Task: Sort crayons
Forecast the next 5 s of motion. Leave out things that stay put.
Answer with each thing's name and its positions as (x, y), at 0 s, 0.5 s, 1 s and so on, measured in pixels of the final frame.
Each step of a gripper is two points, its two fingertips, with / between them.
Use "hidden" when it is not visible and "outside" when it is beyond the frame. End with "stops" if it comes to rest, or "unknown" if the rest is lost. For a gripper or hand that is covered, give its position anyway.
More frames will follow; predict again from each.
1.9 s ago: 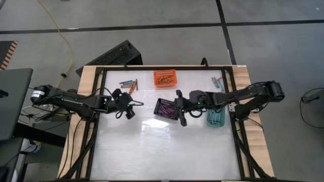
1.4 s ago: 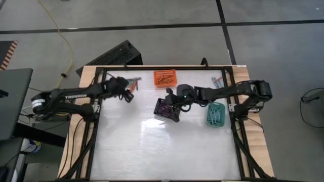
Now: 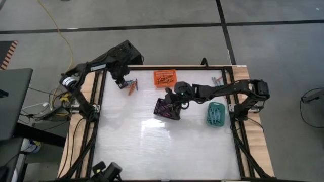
robot's left gripper: (118, 80)/(119, 82) (121, 79)/(122, 81) (121, 81)/(122, 84) (122, 83)/(122, 85) (121, 80)/(122, 80) (121, 80)/(121, 80) (121, 80)/(121, 80) (120, 80)/(120, 80) (128, 76)/(128, 76) (156, 97)/(156, 97) (164, 106)/(164, 106)
robot's right gripper: (159, 112)/(158, 107) (160, 114)/(159, 109) (160, 114)/(159, 109) (161, 115)/(159, 110) (161, 115)/(160, 110) (161, 115)/(160, 110) (161, 115)/(160, 110) (161, 115)/(160, 110) (166, 112)/(165, 107) (188, 106)/(188, 100) (196, 106)/(196, 100)

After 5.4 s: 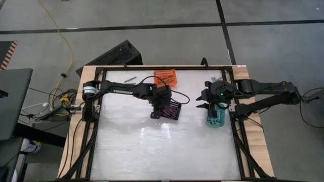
purple crayon: (141, 85) (141, 85) (141, 85) (141, 85) (141, 85) (141, 85) (144, 86) (147, 86) stops
orange crayon: hidden hidden hidden hidden (135, 89) hidden (136, 89) (137, 89) (142, 84) (151, 78) (161, 76)
robot's left gripper: (164, 108)/(164, 109) (164, 108)/(164, 110) (152, 102)/(151, 106) (131, 95)/(131, 99) (130, 91)/(131, 95) (134, 89)/(135, 91) (133, 91)/(134, 92) (131, 94)/(131, 95) (132, 90)/(132, 90) (152, 75)/(152, 75) (160, 72)/(160, 72)
robot's right gripper: (196, 107)/(196, 101) (196, 107)/(196, 101) (196, 107)/(196, 101) (192, 105)/(191, 98) (192, 105)/(191, 99) (188, 107)/(187, 101) (188, 108)/(187, 102) (188, 108)/(187, 102) (188, 108)/(187, 103) (191, 111)/(190, 105) (194, 118)/(193, 112)

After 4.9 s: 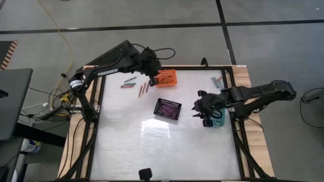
robot's left gripper: (159, 73)/(159, 73) (164, 71)/(164, 71) (165, 72)/(165, 72) (146, 81)/(147, 84) (138, 85)/(139, 88) (132, 93)/(132, 96) (136, 95)/(137, 97) (141, 92)/(143, 94) (142, 93)/(143, 94) (142, 91)/(144, 93) (138, 90)/(140, 92)
robot's right gripper: (193, 116)/(192, 110) (196, 122)/(196, 116) (198, 124)/(197, 118) (197, 123)/(197, 117) (192, 121)/(191, 114) (185, 116)/(184, 109) (171, 103)/(169, 98) (170, 104)/(169, 98) (173, 106)/(171, 101) stops

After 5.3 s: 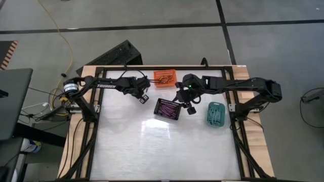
purple crayon: (148, 86) (148, 87) (152, 87) (156, 87) (156, 87) hidden hidden hidden hidden (156, 87) (156, 87)
orange crayon: hidden (141, 91) (142, 91) (142, 91) (152, 94) (165, 102) (165, 106) (166, 106) (167, 106) (167, 108) hidden
robot's left gripper: (139, 91)/(140, 93) (137, 94)/(138, 95) (136, 95)/(136, 95) (138, 94)/(138, 94) (147, 94)/(147, 94) (163, 104)/(163, 104) (163, 108)/(162, 109) (164, 105)/(163, 109) (164, 106)/(163, 109) (168, 108)/(167, 112) (169, 107)/(168, 111)
robot's right gripper: (174, 108)/(172, 102) (175, 109)/(172, 104) (174, 109)/(172, 104) (174, 109)/(172, 104) (177, 110)/(174, 105) (188, 115)/(185, 110) (191, 115)/(189, 109) stops

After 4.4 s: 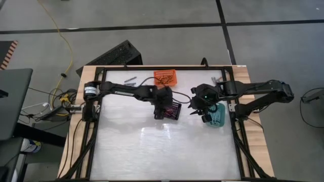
orange crayon: (167, 108) hidden hidden hidden hidden (167, 79) stops
robot's left gripper: (168, 107)/(167, 111) (169, 107)/(168, 111) (169, 108)/(168, 109) (171, 106)/(171, 106) (171, 87)/(170, 88) (169, 75)/(169, 76) (161, 78)/(161, 82) (153, 75)/(152, 79) (149, 83)/(148, 87) (151, 87)/(149, 90) (146, 93)/(145, 95)

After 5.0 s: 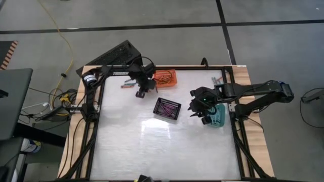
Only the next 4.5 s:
orange crayon: (148, 88) hidden hidden (167, 79) (167, 79) (167, 80) (167, 80) (167, 80) (167, 80) hidden
robot's left gripper: (146, 93)/(145, 95) (144, 98)/(144, 98) (165, 80)/(165, 80) (168, 75)/(168, 75) (168, 77)/(168, 78) (168, 75)/(168, 79) (164, 80)/(163, 84) (161, 88)/(158, 91) (161, 92)/(157, 94) (160, 90)/(156, 91)

